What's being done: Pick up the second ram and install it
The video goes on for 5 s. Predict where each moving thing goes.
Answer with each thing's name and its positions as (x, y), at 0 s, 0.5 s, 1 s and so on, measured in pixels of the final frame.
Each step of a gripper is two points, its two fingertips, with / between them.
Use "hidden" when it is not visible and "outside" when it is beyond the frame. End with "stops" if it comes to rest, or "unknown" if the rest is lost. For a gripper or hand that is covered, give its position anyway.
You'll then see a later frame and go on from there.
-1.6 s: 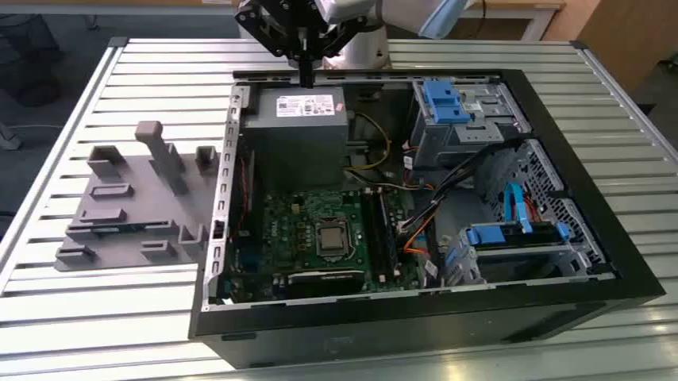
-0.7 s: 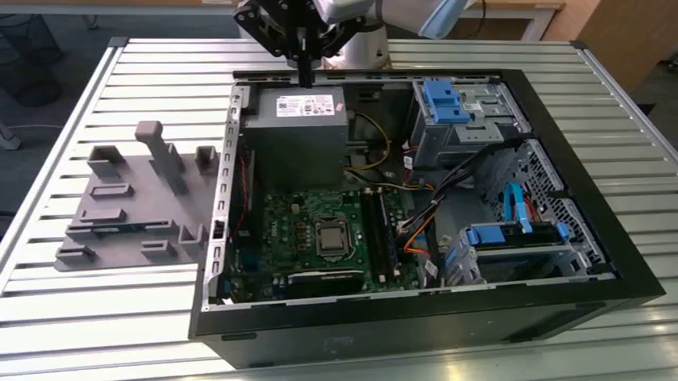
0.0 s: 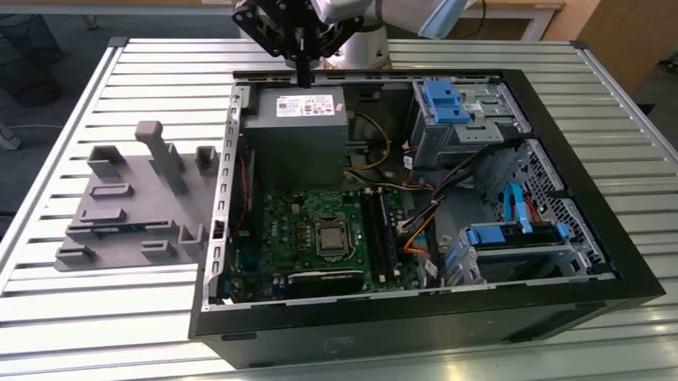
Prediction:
gripper: (308, 89)/(308, 89) (307, 89)/(306, 89) (306, 89)/(305, 89) (305, 89)/(304, 89) (304, 89)/(303, 89) (303, 89)/(302, 89) (301, 89)/(301, 89) (299, 89)/(299, 89) (297, 89)/(297, 89) stops

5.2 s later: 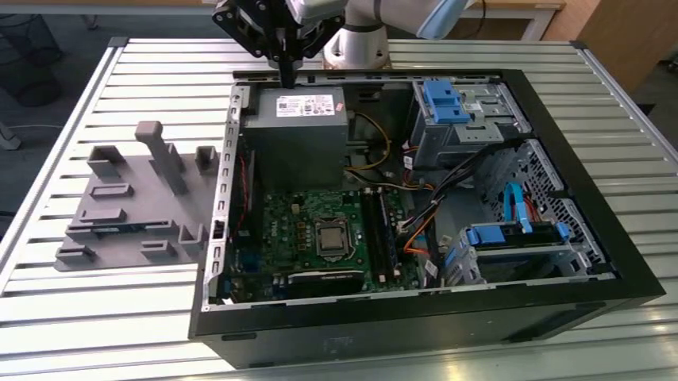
gripper: (293, 90)/(292, 90) (291, 90)/(290, 90) (288, 90)/(287, 90) (283, 90)/(283, 90) (279, 90)/(279, 90) (277, 90)/(277, 90) (275, 90)/(274, 90) (273, 90)/(273, 90) stops

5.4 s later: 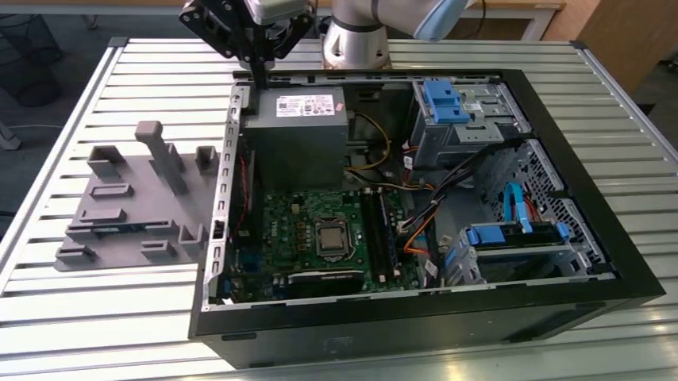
gripper: (267, 90)/(266, 90) (265, 90)/(265, 90) (264, 90)/(263, 90) (262, 90)/(262, 90) (261, 90)/(260, 90) (259, 90)/(258, 90) (256, 90)/(256, 90) (254, 90)/(254, 90) (252, 90)/(251, 90) stops

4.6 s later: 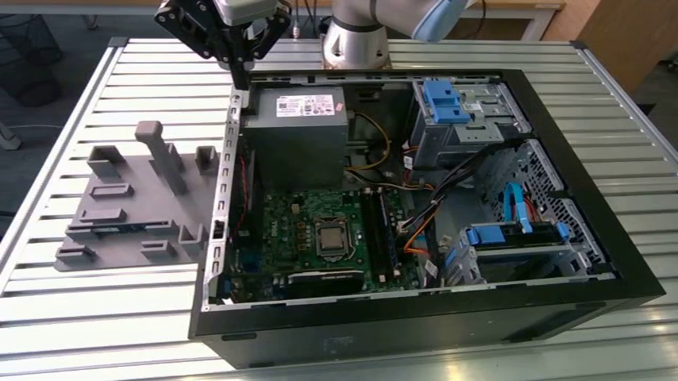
gripper: (249, 91)/(248, 90) (247, 90)/(246, 90) (247, 91)/(246, 90) (245, 91)/(245, 91) (244, 91)/(243, 91) (242, 91)/(241, 91) (235, 91)/(235, 91) (228, 91)/(227, 91) (219, 91)/(219, 91) (211, 92)/(210, 92) (202, 92)/(201, 92)

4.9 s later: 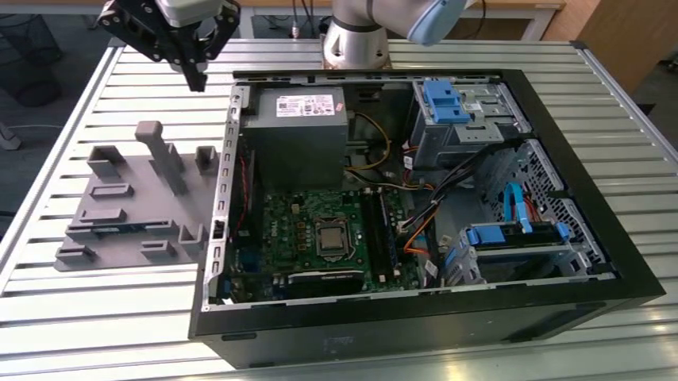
gripper: (204, 92)/(203, 92) (195, 92)/(194, 92) (187, 92)/(186, 92) (178, 92)/(177, 92) (169, 92)/(169, 92) (160, 92)/(160, 92) (152, 92)/(152, 92) (143, 93)/(143, 93) (135, 93)/(134, 93) (127, 93)/(126, 93) (118, 93)/(118, 93)

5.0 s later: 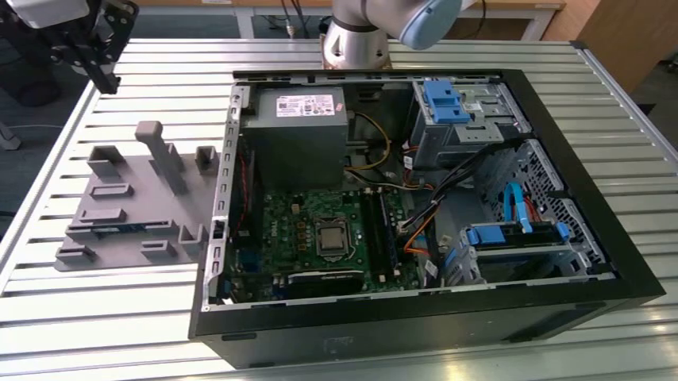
gripper: (118, 93)/(118, 93) (110, 93)/(109, 93) (104, 94)/(103, 94) (99, 98)/(99, 98) (92, 100)/(92, 100) (87, 105)/(86, 105) (82, 110)/(81, 110) (78, 112)/(77, 112) stops

